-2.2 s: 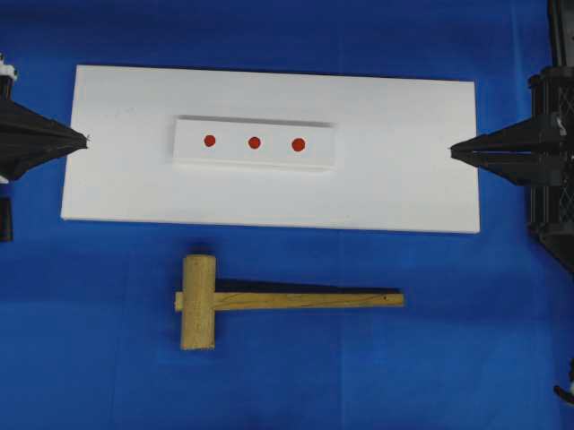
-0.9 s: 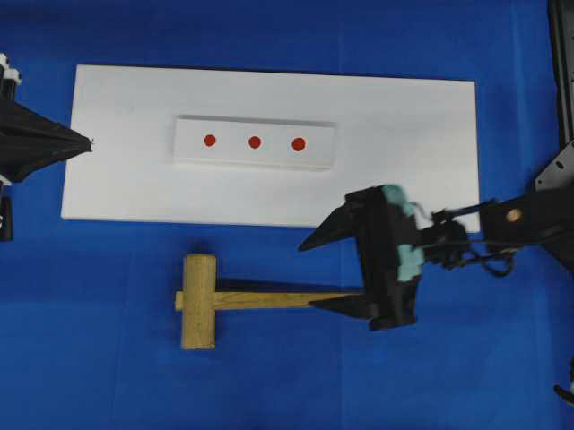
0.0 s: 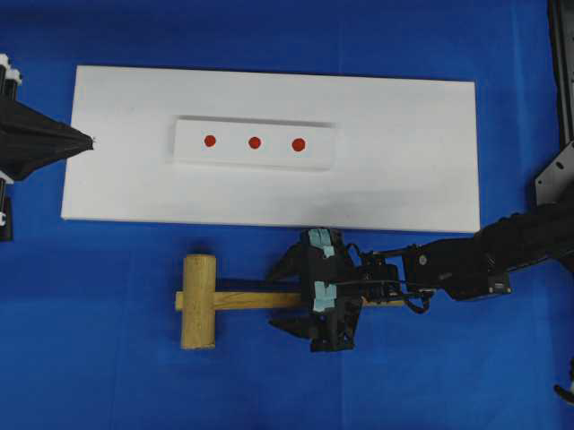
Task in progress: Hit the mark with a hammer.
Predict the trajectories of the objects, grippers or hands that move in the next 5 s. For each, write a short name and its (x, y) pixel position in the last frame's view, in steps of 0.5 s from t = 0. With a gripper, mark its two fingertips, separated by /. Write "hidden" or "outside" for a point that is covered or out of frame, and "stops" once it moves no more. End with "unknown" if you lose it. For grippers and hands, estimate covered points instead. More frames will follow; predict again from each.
wooden mallet: (289, 301) (288, 301) (290, 300) (292, 269) (290, 207) (287, 167) (283, 153) (278, 138) stops
left gripper: (93, 140)/(93, 148) (93, 139)/(93, 147) (94, 142)/(94, 149) (93, 142)/(93, 149) (93, 141)/(93, 149) (93, 140)/(93, 149) (94, 138)/(93, 150) (94, 137)/(92, 152) (99, 120)/(95, 167) (133, 108)/(134, 163) (168, 107)/(173, 154)
right gripper: (266, 279)/(268, 322) (267, 288)/(266, 309) (266, 290)/(268, 311) (270, 258)/(271, 279) (264, 196)/(265, 215) (260, 157)/(262, 177) (254, 141)/(258, 163) (247, 125)/(255, 149) stops

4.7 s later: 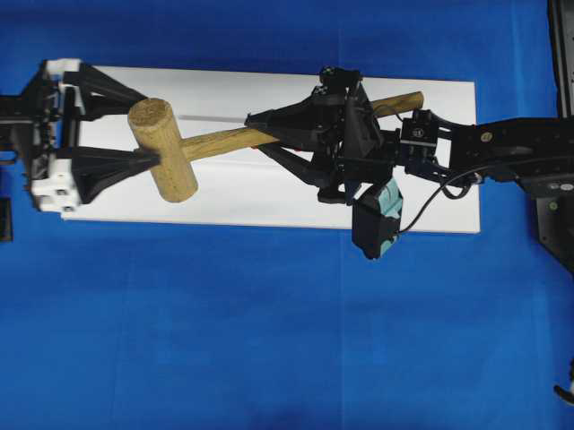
wooden mallet: (277, 134) (278, 134) (278, 136) (278, 143) (277, 154) (276, 163) (274, 168) (273, 172) stops
left gripper: (154, 102)/(160, 159) (179, 110)/(183, 151) (193, 116)/(196, 148) (193, 122)/(196, 154) (192, 130)/(194, 166) (192, 138)/(193, 176) (193, 143)/(192, 182) (193, 144)/(192, 187) (193, 141)/(191, 191) (193, 137)/(190, 195) (172, 134)/(168, 193)
right gripper: (245, 121)/(254, 146) (246, 121)/(254, 146) (246, 123)/(255, 147) (248, 128)/(257, 158) (253, 135)/(261, 179) (257, 142)/(264, 195) (260, 150)/(264, 202) (261, 156)/(265, 203) (262, 162)/(265, 194) (264, 167)/(265, 184) (265, 168)/(266, 183)

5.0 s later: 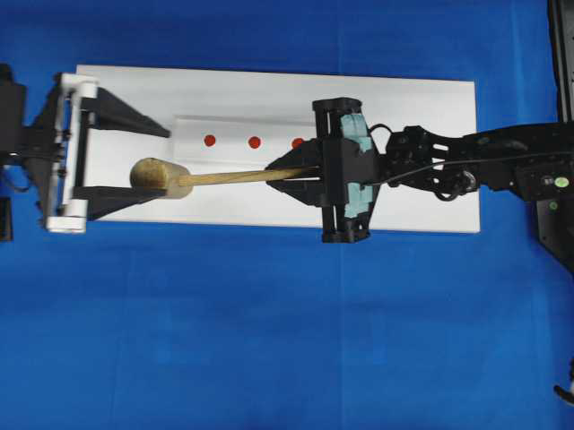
wooden mallet: (275, 176) (284, 177) (290, 158) (290, 131) (299, 138) (305, 127) (328, 118) (346, 126) (347, 144) (394, 127) (405, 126)
left gripper: (170, 133)/(167, 193) (106, 134)/(101, 193) (72, 136)/(67, 193) stops
right gripper: (265, 168)/(266, 183) (274, 170)/(275, 184) (282, 152)/(282, 165) (285, 125)/(283, 139) (293, 132)/(290, 146) (299, 120)/(297, 135) (327, 111)/(324, 127) (342, 119)/(338, 134) (344, 138)/(340, 153) (390, 121)/(385, 136) (406, 120)/(400, 137)

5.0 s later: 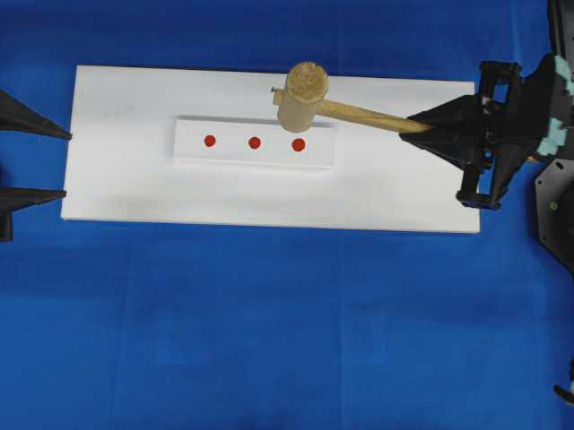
wooden mallet: (405, 125) (396, 161) (404, 136) (357, 149) (311, 162) (290, 165) (281, 166) (281, 166) (280, 167) (279, 170) (277, 175)
left gripper: (72, 136)/(66, 193) (72, 136)/(66, 193) (72, 136)/(66, 193) (72, 136)/(66, 193) (72, 135)/(66, 193) (80, 133)/(75, 191) (106, 130)/(103, 189) (159, 127)/(159, 184) (191, 131)/(193, 180) (193, 141)/(193, 179) (192, 143)/(193, 180)
right gripper: (406, 118)/(400, 135) (395, 156)/(389, 171) (400, 130)/(394, 146) (354, 142)/(349, 158) (308, 154)/(304, 170) (286, 158)/(283, 174) (277, 159)/(274, 176) (277, 159)/(274, 176) (277, 160)/(274, 177) (277, 158)/(273, 181) (275, 150)/(273, 190)

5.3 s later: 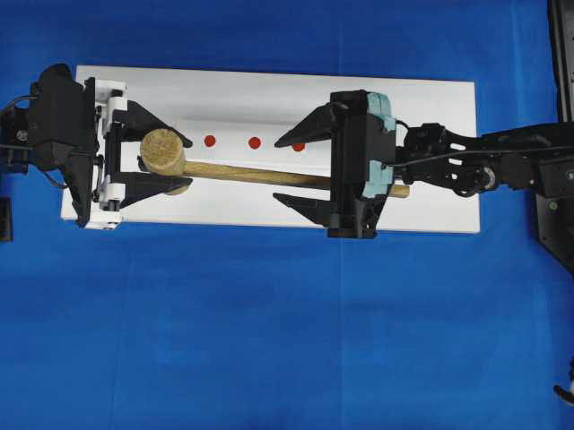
wooden mallet: (275, 177) (270, 177) (265, 177) (259, 176) (261, 187) (260, 181) (262, 186) (279, 192) (287, 219) (296, 246) (296, 268)
left gripper: (192, 144)/(192, 181) (190, 158)/(190, 184) (187, 171)/(187, 187) (185, 185)/(185, 190) (187, 190)/(187, 195) (187, 177)/(187, 183) (187, 176)/(186, 183) (156, 168)/(164, 179) (139, 157)/(147, 177) (123, 145)/(129, 175) (114, 136)/(118, 174)
right gripper: (274, 145)/(273, 195) (270, 149)/(270, 200) (265, 153)/(267, 204) (260, 157)/(265, 209) (261, 174)/(265, 195) (260, 168)/(264, 188) (262, 173)/(265, 194) (278, 179)/(282, 200) (289, 206)/(292, 227) (300, 233)/(301, 255) (299, 256)/(299, 276)

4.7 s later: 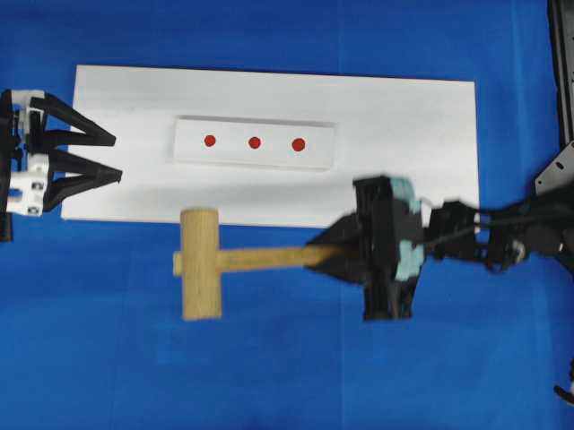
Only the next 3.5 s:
wooden mallet: (300, 258) (294, 275) (288, 293) (280, 297) (281, 297) (284, 302) stops
left gripper: (116, 140)/(122, 175) (112, 133)/(115, 174) (109, 126)/(109, 174) (109, 126)/(109, 174) (109, 126)/(109, 174) (107, 128)/(108, 175) (104, 126)/(104, 175) (100, 123)/(99, 174)
right gripper: (304, 245)/(305, 266) (295, 264)/(295, 284) (286, 284)/(286, 302) (282, 287)/(280, 305) (283, 287)/(281, 306) (280, 272)/(283, 313) (297, 224)/(302, 280) (324, 168)/(326, 228)

